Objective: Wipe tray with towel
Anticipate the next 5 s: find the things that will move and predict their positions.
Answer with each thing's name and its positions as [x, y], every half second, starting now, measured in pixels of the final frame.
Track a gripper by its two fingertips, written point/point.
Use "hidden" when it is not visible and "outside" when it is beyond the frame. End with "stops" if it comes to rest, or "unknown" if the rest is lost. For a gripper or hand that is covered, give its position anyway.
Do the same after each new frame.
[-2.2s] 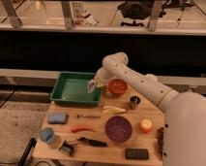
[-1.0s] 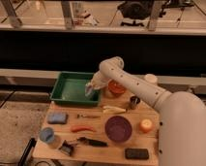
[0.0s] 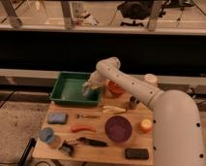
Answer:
small blue-grey towel: [86, 89] [79, 90] [72, 90] [67, 91] [74, 93] [81, 94] [86, 91] [83, 85] [78, 83] [70, 84] [68, 88]
robot's right gripper: [90, 87]/[88, 85] [82, 87]/[81, 86] [75, 87]/[73, 85] [69, 87]/[67, 86] [72, 90]/[71, 89] [85, 93]/[84, 91] [91, 88]/[89, 87] [87, 81]/[85, 80] [81, 81]/[80, 80] [72, 81]/[70, 80] [71, 84]/[69, 83]

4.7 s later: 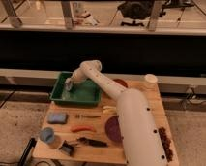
small blue-grey towel: [68, 85] [67, 90] [66, 92] [75, 93] [85, 94] [86, 90] [87, 84] [82, 84] [75, 84] [72, 85] [66, 88]
robot's right gripper: [72, 81]/[70, 80] [71, 87]/[69, 86] [69, 89]/[67, 88] [81, 93]/[80, 91] [91, 93]/[89, 92] [87, 86]/[86, 85] [91, 81]/[89, 80] [88, 81]/[86, 80] [78, 80]/[76, 79] [75, 81]/[74, 80] [68, 86]/[66, 84]

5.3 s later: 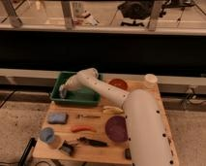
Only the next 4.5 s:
small blue-grey towel: [63, 91] [65, 94] [72, 93] [79, 93] [85, 90] [86, 83] [81, 85] [78, 85] [76, 85] [73, 85]
robot's right gripper: [66, 88]/[64, 87] [68, 91]/[66, 90] [80, 92]/[78, 91] [88, 92]/[86, 91] [88, 87]/[86, 86] [89, 80]/[88, 78] [85, 82]/[83, 81] [78, 83]/[76, 82] [83, 80]/[81, 78] [78, 85]/[74, 80]

